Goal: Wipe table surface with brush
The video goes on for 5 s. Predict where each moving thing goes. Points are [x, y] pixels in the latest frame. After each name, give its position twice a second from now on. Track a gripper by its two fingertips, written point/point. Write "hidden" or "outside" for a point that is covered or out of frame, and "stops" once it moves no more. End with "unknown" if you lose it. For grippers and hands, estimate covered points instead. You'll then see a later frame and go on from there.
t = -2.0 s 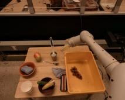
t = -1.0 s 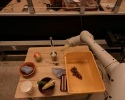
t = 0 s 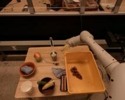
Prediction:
small metal cup: [54, 56] [54, 56] [54, 56] [54, 56] [54, 56] [54, 56] [54, 56] [54, 55] [55, 54] stops
robot's right gripper: [61, 49]/[65, 41] [61, 49]/[65, 41] [58, 47]/[62, 38] [54, 45]/[58, 36] [51, 45]/[55, 36] [50, 45]/[53, 39] [51, 44]/[52, 42] [52, 42]/[53, 42] [53, 43]/[53, 41] [51, 46]/[54, 39] [51, 47]/[55, 39]

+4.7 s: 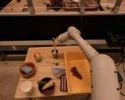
white dish brush with black grip: [54, 47] [55, 46] [55, 46] [54, 46] [54, 46] [55, 45] [56, 43] [55, 43] [53, 46] [48, 51] [43, 57]
robot's right gripper: [51, 46]/[55, 39] [52, 47]/[55, 39] [52, 47]/[55, 38] [52, 45]/[54, 40] [53, 43]/[53, 42] [54, 42]/[55, 42] [56, 38]/[56, 37] [55, 39]/[56, 38] [52, 42]/[52, 41] [52, 43]/[52, 42] [43, 51]/[43, 50]

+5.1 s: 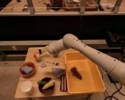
white dish brush with black grip: [42, 58] [40, 65] [41, 69] [45, 68] [46, 63] [44, 60] [41, 62] [40, 66] [43, 67] [47, 65] [47, 61]
robot's right gripper: [41, 54]/[41, 53] [38, 62]/[38, 61] [40, 64]/[40, 63] [45, 63]/[45, 62] [46, 58]/[46, 57] [43, 55]/[44, 54] [39, 57]/[39, 56] [39, 61]/[39, 60] [44, 63]/[44, 62] [47, 60]/[48, 60] [47, 57]/[48, 56]

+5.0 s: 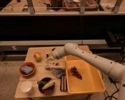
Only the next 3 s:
white dish brush with black grip: [47, 61] [43, 61] [39, 65] [42, 70] [46, 66] [48, 63] [44, 63]
robot's right gripper: [47, 57]/[48, 56] [42, 57]/[42, 56] [40, 60]/[40, 59] [42, 65]/[43, 64] [48, 63]/[48, 62] [47, 59]/[48, 58] [41, 59]/[41, 58]

